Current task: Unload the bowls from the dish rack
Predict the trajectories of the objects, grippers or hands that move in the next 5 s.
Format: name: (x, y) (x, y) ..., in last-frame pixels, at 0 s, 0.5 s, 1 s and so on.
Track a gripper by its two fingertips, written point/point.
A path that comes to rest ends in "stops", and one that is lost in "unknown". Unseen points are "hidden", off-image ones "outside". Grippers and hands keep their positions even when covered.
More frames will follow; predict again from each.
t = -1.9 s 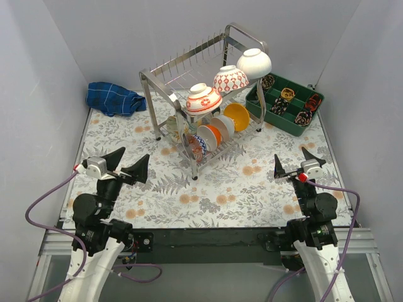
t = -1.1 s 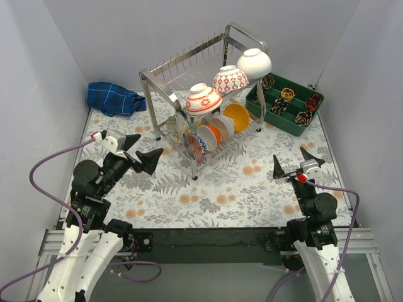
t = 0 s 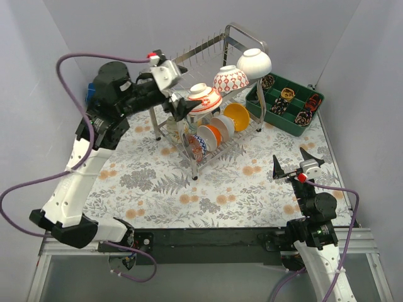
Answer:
orange floral bowl: (203, 99) (203, 99) (204, 99) (204, 99) (205, 99) (205, 98) hidden hidden (175, 64) (143, 82) (145, 138)
robot's left gripper: (188, 71)/(203, 101) (204, 81)/(218, 111) (201, 80)/(216, 108) (203, 87)/(217, 113) (203, 87)/(217, 113) (204, 89)/(215, 109) (201, 80)/(213, 101) (196, 78)/(210, 98) (181, 62)/(201, 80) (129, 72)/(156, 78) (141, 134)/(162, 136)
robot's right gripper: (274, 154)/(299, 147) (274, 154)/(299, 147) (274, 154)/(299, 147) (274, 155)/(299, 148) (273, 155)/(298, 148) (273, 155)/(298, 148) (273, 155)/(298, 148) (273, 155)/(298, 148) (273, 155)/(298, 148) (272, 156)/(296, 148) (256, 160)/(276, 147)

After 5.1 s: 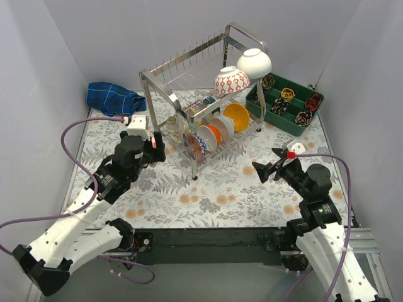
orange floral bowl: (146, 147) (165, 179) (186, 198) (191, 192) (193, 189) (211, 185) (256, 163) (282, 149) (284, 147) stops
robot's left gripper: (143, 143)/(162, 143) (159, 172)/(173, 169) (178, 193)/(185, 187) (184, 188)/(187, 181) (185, 184)/(187, 178) (179, 178)/(187, 175) (155, 158)/(173, 162) (148, 157)/(168, 161) (148, 158)/(168, 162) (151, 160)/(171, 164) (149, 139)/(171, 152)
robot's right gripper: (253, 161)/(271, 149) (244, 170)/(259, 162) (228, 187)/(240, 182) (202, 190)/(212, 183) (196, 185)/(196, 185) (220, 182)/(220, 182) (268, 167)/(268, 167) (291, 157)/(291, 157) (285, 150)/(297, 160) (283, 132)/(300, 141) (270, 144)/(288, 148)

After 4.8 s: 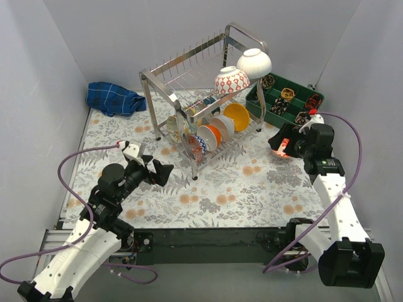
red lattice bowl with blue interior: (232, 81) (232, 81) (232, 81) (232, 81) (232, 81) (232, 81) (232, 81) (232, 81) (232, 80) (229, 76) (216, 66)
robot's left gripper: (153, 156)/(173, 165) (150, 116)/(173, 133) (176, 71)/(196, 95) (214, 67)/(226, 97) (226, 68)/(235, 97) (228, 63)/(239, 91) (231, 65)/(241, 93) (230, 69)/(240, 97) (232, 70)/(239, 91) (227, 67)/(236, 87) (216, 55)/(228, 74)
robot's right gripper: (270, 140)/(289, 145) (267, 147)/(285, 150) (258, 152)/(276, 152) (254, 156)/(272, 153) (251, 158)/(268, 154) (250, 159)/(267, 155) stops

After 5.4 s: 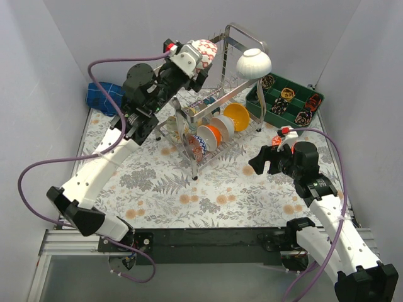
red lattice bowl with blue interior: (201, 55) (166, 51) hidden (166, 181) (192, 194) (200, 193) (205, 188) (225, 171) (267, 146) (285, 140) (287, 144)
robot's left gripper: (192, 46)/(211, 63) (132, 56)/(159, 64) (135, 128)/(156, 130) (161, 173)/(177, 172) (184, 186)/(192, 181) (193, 187)/(197, 181) (194, 185)/(198, 179) (172, 165)/(186, 163) (148, 153)/(171, 155) (141, 155)/(165, 157) (140, 156)/(164, 158)
robot's right gripper: (249, 161)/(266, 157) (249, 162)/(266, 158) (248, 163)/(264, 159) (239, 171)/(253, 167) (221, 185)/(231, 179) (209, 190)/(216, 184) (208, 185)/(208, 185) (228, 174)/(228, 174) (278, 143)/(278, 143) (296, 148)/(296, 148) (291, 146)/(298, 151)

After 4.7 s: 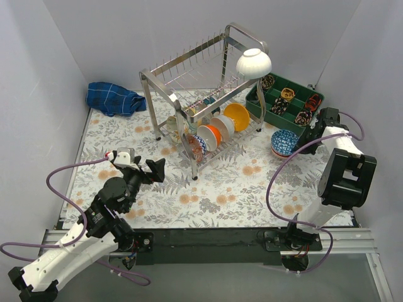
robot's right gripper: (294, 151)/(294, 151) (290, 141)/(304, 150) (298, 126)/(315, 134) (290, 139)/(300, 149) (288, 136)/(296, 145) (261, 107)/(279, 100) (267, 91)/(291, 77) (264, 89)/(283, 70) (261, 79)/(279, 62) (258, 77)/(276, 61) (259, 73)/(275, 58)

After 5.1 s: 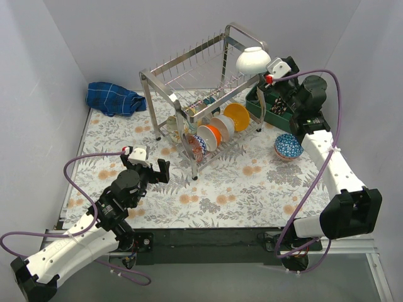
white ribbed bowl: (253, 61) (253, 60) (253, 59) (253, 57) (253, 55) (251, 54) (249, 53) (245, 46) (239, 39) (262, 45) (278, 89)
robot's right gripper: (259, 72)/(276, 57) (260, 67)/(276, 54) (258, 67)/(273, 56) (256, 64)/(272, 54) (254, 61)/(269, 51) (255, 58)/(265, 51) (259, 49)/(264, 46) (259, 40)/(260, 40) (256, 32)/(257, 32) (277, 39)/(278, 38) (306, 82)/(307, 82)

